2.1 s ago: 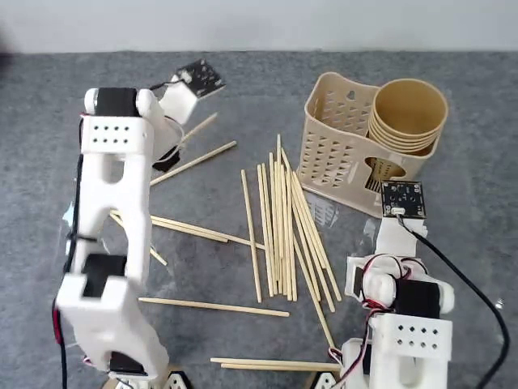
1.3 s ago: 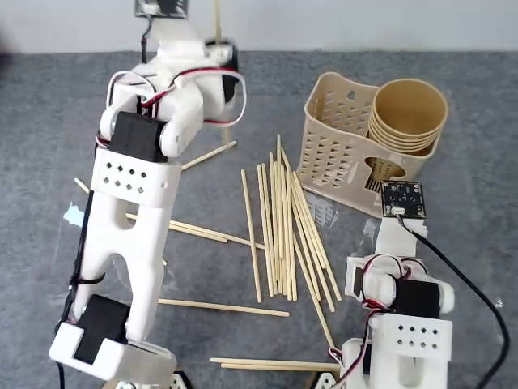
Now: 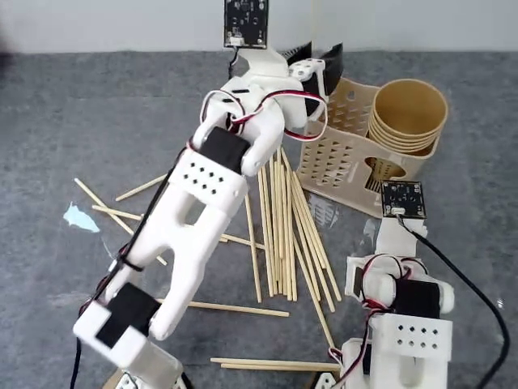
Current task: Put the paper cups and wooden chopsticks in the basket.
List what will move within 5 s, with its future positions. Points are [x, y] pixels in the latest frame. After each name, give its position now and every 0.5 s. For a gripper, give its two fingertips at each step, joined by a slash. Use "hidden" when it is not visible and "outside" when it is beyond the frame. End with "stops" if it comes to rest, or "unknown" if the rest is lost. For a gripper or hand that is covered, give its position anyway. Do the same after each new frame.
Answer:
wooden chopstick: [321, 89] [344, 136] stops
left gripper: [311, 42]/[342, 44] [257, 58]/[296, 62] [227, 175]/[249, 191] [237, 256]/[248, 278] [247, 337]/[247, 365] [249, 342]/[249, 369] [250, 346]/[251, 373] [250, 349]/[253, 375] [251, 352]/[254, 378] [252, 350]/[258, 376] [253, 351]/[259, 377]
right gripper: [376, 274]/[384, 275] [379, 274]/[387, 275] [379, 274]/[387, 275] [379, 274]/[387, 275] [379, 274]/[387, 275] [379, 274]/[387, 275] [382, 274]/[390, 275] [385, 274]/[393, 275] [390, 274]/[398, 276] [392, 275]/[400, 276] [395, 271]/[403, 273]

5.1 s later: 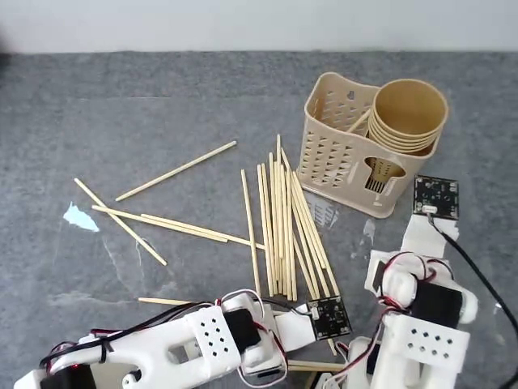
wooden chopstick: [288, 364] [288, 364] [288, 364] [288, 364] [293, 349] [299, 331] [290, 322] [281, 313] [271, 304] [271, 296] [271, 289]
wooden chopstick: [296, 369] [296, 369] [296, 369] [296, 369] [292, 355] [287, 337] [287, 329] [287, 320] [287, 312] [278, 302] [270, 292]
wooden chopstick: [214, 306] [214, 306] [214, 306] [214, 306] [214, 306] [214, 306] [214, 306] [214, 306] [215, 306] [216, 311] [218, 316]
wooden chopstick: [278, 227] [278, 227] [278, 227] [278, 227] [278, 227] [278, 227] [278, 226] [278, 226] [278, 225] [276, 219] [274, 212]
wooden chopstick: [284, 229] [284, 229] [284, 229] [284, 229] [284, 229] [284, 229] [284, 229] [284, 229] [284, 229] [282, 218] [280, 207]
wooden chopstick: [289, 235] [289, 235] [289, 235] [289, 235] [289, 234] [288, 233] [288, 232] [288, 231] [288, 230] [286, 218] [284, 206]
wooden chopstick: [312, 290] [312, 290] [312, 290] [312, 290] [304, 282] [295, 271] [294, 262] [294, 253] [294, 243] [291, 228] [289, 212]
wooden chopstick: [303, 237] [303, 237] [303, 237] [303, 237] [303, 239] [303, 240] [303, 242] [303, 243] [303, 245] [298, 226] [293, 207]
wooden chopstick: [312, 247] [312, 247] [312, 247] [312, 247] [312, 247] [312, 247] [312, 247] [312, 247] [312, 247] [304, 228] [295, 209]
left gripper: [253, 352]/[259, 378] [253, 352]/[259, 378] [253, 354]/[260, 379] [256, 357]/[263, 383] [256, 347]/[263, 371] [256, 332]/[262, 355] [254, 325]/[263, 349] [251, 318]/[264, 343] [249, 311]/[265, 337] [249, 303]/[260, 319] [249, 295]/[254, 301]
right gripper: [396, 271]/[404, 272] [412, 273]/[420, 276] [427, 274]/[435, 278] [430, 274]/[438, 278] [430, 274]/[438, 278] [430, 274]/[438, 278] [428, 273]/[436, 277] stops

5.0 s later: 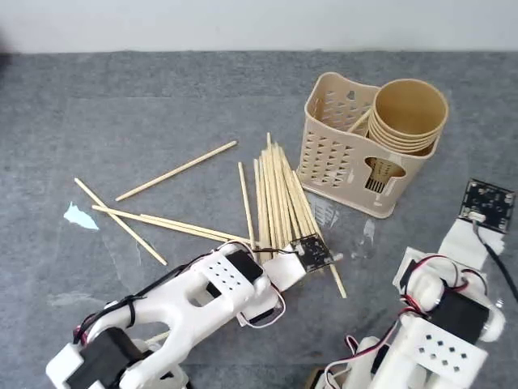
wooden chopstick: [271, 289] [271, 245] [253, 160] [252, 75] [296, 50] [323, 58] [326, 78] [328, 113] stops
wooden chopstick: [270, 292] [270, 248] [250, 165] [250, 80] [297, 54] [325, 62] [329, 73] hidden hidden hidden hidden
wooden chopstick: [265, 220] [261, 212] stops
wooden chopstick: [284, 206] [281, 198] stops
wooden chopstick: [293, 207] [292, 194] [291, 188] stops
wooden chopstick: [295, 209] [289, 193] [287, 187] stops
left gripper: [249, 295]/[254, 301] [234, 260]/[240, 267] [226, 180]/[237, 182] [243, 83]/[258, 80] [289, 40]/[304, 36] [317, 55]/[332, 52] [322, 78]/[339, 78] [313, 78]/[339, 83] [215, 133]/[226, 135] [117, 212]/[125, 212] [125, 229]/[132, 229]
right gripper: [424, 272]/[432, 276] [424, 272]/[432, 276] [424, 272]/[432, 276] [424, 272]/[432, 276] [423, 273]/[432, 277] [423, 273]/[431, 277] [423, 273]/[432, 277] [418, 273]/[427, 277] [385, 266]/[395, 267] [351, 253]/[365, 252] [325, 237]/[343, 234]

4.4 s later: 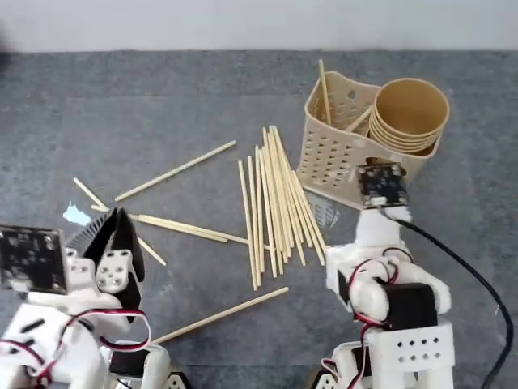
wooden chopstick: [301, 205] [301, 205] [301, 205] [294, 206] [281, 192] [266, 149] [304, 91] [355, 44] [352, 56] [335, 96] [325, 114]
wooden chopstick: [291, 188] [291, 188] [291, 188] [287, 188] [277, 182] [262, 142] [300, 85] [353, 40] [352, 53] [339, 94] [330, 113]
wooden chopstick: [319, 234] [318, 234] [318, 234] [308, 236] [300, 242] [300, 224] [300, 210] stops
left gripper: [115, 208]/[123, 208] [123, 225]/[130, 226] [131, 243]/[138, 243] [136, 250]/[142, 250] [138, 250]/[144, 251] [141, 251]/[148, 252] stops
right gripper: [356, 256]/[369, 255] [330, 241]/[347, 237] [304, 225]/[325, 219] [291, 217]/[306, 212] [287, 214]/[296, 210] [286, 191]/[294, 188] [315, 115]/[326, 114] [347, 33]/[361, 33] [345, 53]/[362, 52] [340, 85]/[370, 83] [318, 127]/[351, 123]

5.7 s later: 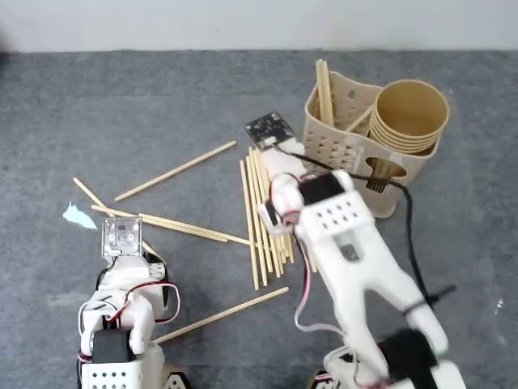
wooden chopstick: [249, 225] [249, 225] [249, 225] [248, 225] [247, 224] [247, 224] [238, 221] [217, 211] [209, 207] stops
wooden chopstick: [257, 220] [257, 220] [255, 220] [253, 220] [252, 220] [253, 220] [247, 222] [231, 225] [225, 227] stops
wooden chopstick: [260, 209] [260, 209] [259, 209] [256, 208] [256, 208] [259, 208] [255, 212] [244, 220] stops
wooden chopstick: [266, 213] [267, 213] [266, 212] [263, 211] [264, 211] [265, 211] [266, 214] [268, 223] [273, 238] [279, 256] [286, 274]
wooden chopstick: [270, 210] [271, 210] [269, 210] [268, 210] [270, 210] [270, 210] [269, 211] [266, 213] [259, 186] [247, 138] [236, 91]
wooden chopstick: [270, 190] [270, 191] [269, 193] [266, 199] [266, 203] [267, 203] [266, 204] [265, 208] [258, 181] [248, 134] [239, 88]
right gripper: [275, 207]/[301, 199] [266, 203]/[290, 196] [263, 200]/[281, 195] [269, 189]/[279, 186] [266, 183]/[280, 178] [254, 199]/[275, 192] [255, 206]/[274, 200] [258, 212]/[270, 207] [257, 194]/[267, 191] [253, 162]/[263, 159] [249, 130]/[260, 126]

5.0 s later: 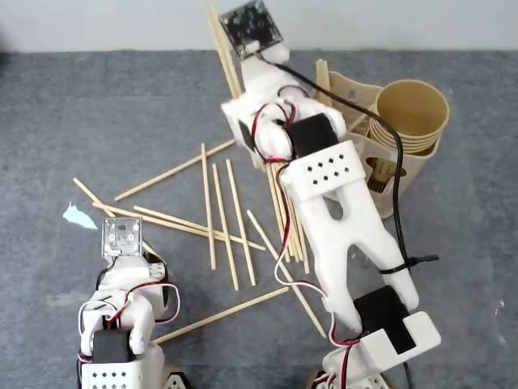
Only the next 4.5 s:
wooden chopstick: [236, 91] [287, 38] [324, 31] [340, 56] [329, 100] [327, 110] stops
wooden chopstick: [239, 88] [290, 37] [327, 31] [343, 56] [333, 100] [333, 110] stops
wooden chopstick: [295, 210] [295, 210] [295, 210] [295, 210] [295, 210] [295, 210] [295, 210] [289, 208] [276, 206] [275, 208]
right gripper: [249, 130]/[260, 126] [283, 37]/[297, 36] [314, 17]/[331, 15] [332, 51]/[350, 49] [313, 86]/[348, 79] [277, 171]/[306, 162] [268, 198]/[293, 190] [268, 198]/[287, 192] [267, 199]/[281, 194] [261, 207]/[279, 200]

